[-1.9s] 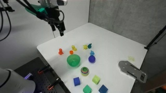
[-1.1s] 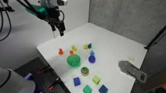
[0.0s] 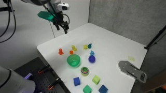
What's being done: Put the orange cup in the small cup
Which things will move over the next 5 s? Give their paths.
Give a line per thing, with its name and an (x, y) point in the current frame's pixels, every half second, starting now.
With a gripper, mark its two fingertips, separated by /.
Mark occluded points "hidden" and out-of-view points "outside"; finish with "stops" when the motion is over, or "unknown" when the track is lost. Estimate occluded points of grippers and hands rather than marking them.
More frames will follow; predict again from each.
small orange cup: (71, 52) (71, 52) (71, 52) (71, 52) (71, 52) (71, 52) (71, 52) (72, 52) (72, 52) (74, 50) (78, 48)
gripper: (66, 34)/(59, 30) (68, 37)/(61, 34) (70, 41)/(64, 38) (71, 43)/(65, 40) (71, 46)/(65, 43) (72, 48)/(66, 45) (73, 51)/(67, 49) (74, 52)/(69, 50) (74, 53)/(71, 51) (76, 50)/(72, 49) (80, 48)/(77, 47)

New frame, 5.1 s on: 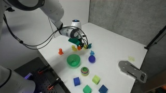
small orange cup: (79, 48) (86, 53) (88, 61) (86, 65) (85, 69) stops
gripper: (81, 49)/(78, 47) (89, 54)/(86, 52) (91, 62)/(88, 59) (89, 68)/(86, 64) (87, 70)/(84, 66) (87, 70)/(84, 66) (87, 70)/(84, 66) (88, 70)/(83, 64) (87, 68)/(82, 62) (85, 63)/(80, 57) (84, 65)/(79, 58)

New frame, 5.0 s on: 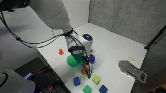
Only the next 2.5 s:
gripper: (84, 65)/(79, 58) (84, 66)/(79, 60) (85, 68)/(80, 61) (86, 69)/(81, 62) (86, 66)/(80, 59) (84, 56)/(78, 50)

